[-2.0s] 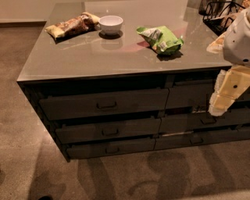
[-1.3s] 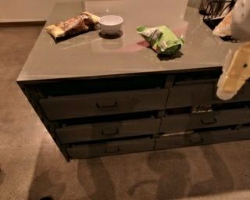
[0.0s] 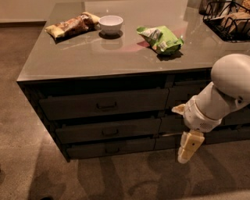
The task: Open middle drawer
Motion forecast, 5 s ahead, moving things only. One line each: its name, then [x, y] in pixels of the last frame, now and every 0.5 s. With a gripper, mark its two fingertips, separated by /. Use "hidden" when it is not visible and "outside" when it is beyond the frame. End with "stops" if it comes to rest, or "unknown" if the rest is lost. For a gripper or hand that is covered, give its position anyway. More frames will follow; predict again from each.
robot gripper: [172, 110]/[182, 161] [167, 112]/[177, 161] [153, 123]/[162, 167] [144, 129]/[151, 170] [142, 126]/[147, 168] [136, 124]/[140, 163] [136, 120]/[139, 158] [134, 118]/[137, 154] [133, 117]/[134, 151] [132, 116]/[133, 147] [131, 114]/[132, 144]

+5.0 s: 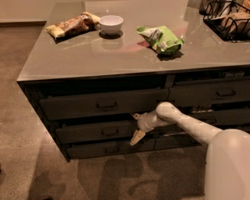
robot gripper: [131, 114]/[132, 144] [128, 118]/[129, 141] [128, 118]/[129, 141] [128, 118]/[129, 142] [128, 118]/[130, 145] [129, 118]/[131, 147] [130, 116]/[132, 148] [131, 117]/[132, 146] [130, 117]/[131, 142] [129, 118]/[130, 137] [129, 119]/[129, 135]

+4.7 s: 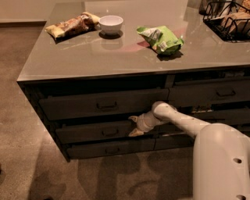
dark grey drawer: [108, 130] [108, 131] [108, 132] [108, 135] [108, 136] [108, 136] [108, 136] [108, 137] [108, 139] stops
robot gripper: [129, 118]/[129, 136] [129, 120]/[130, 135] [129, 122]/[130, 134] [130, 126]/[131, 137] [132, 116]/[135, 147] [132, 117]/[136, 147] [132, 122]/[135, 146] [132, 129]/[134, 144] [133, 132]/[134, 143] [134, 134]/[135, 145] [135, 131]/[137, 153]

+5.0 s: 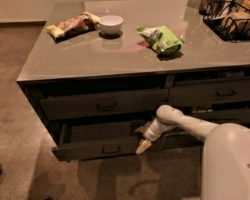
dark grey drawer: [108, 140] [108, 140] [108, 140] [108, 140] [108, 142] [109, 145] stops
robot gripper: [135, 131]/[137, 153] [135, 127]/[139, 157] [134, 125]/[141, 157] [134, 131]/[142, 157] [135, 138]/[141, 156] [135, 142]/[141, 157] [134, 141]/[144, 161] [134, 136]/[148, 166] [134, 132]/[149, 163] [135, 130]/[148, 157] [138, 135]/[143, 148]

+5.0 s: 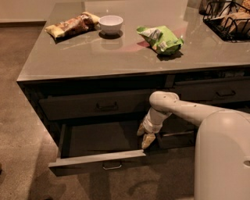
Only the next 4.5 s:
dark grey drawer: [109, 147] [109, 147] [109, 147] [109, 147] [109, 148] [110, 151] [110, 154] stops
robot gripper: [138, 135]/[143, 148] [140, 140]/[143, 145] [139, 144]/[141, 146] [137, 147]/[139, 150] [137, 150]/[139, 153] [140, 155]/[142, 158] [143, 160]/[145, 163] [145, 163]/[147, 166] [145, 163]/[147, 166] [148, 159]/[150, 162]

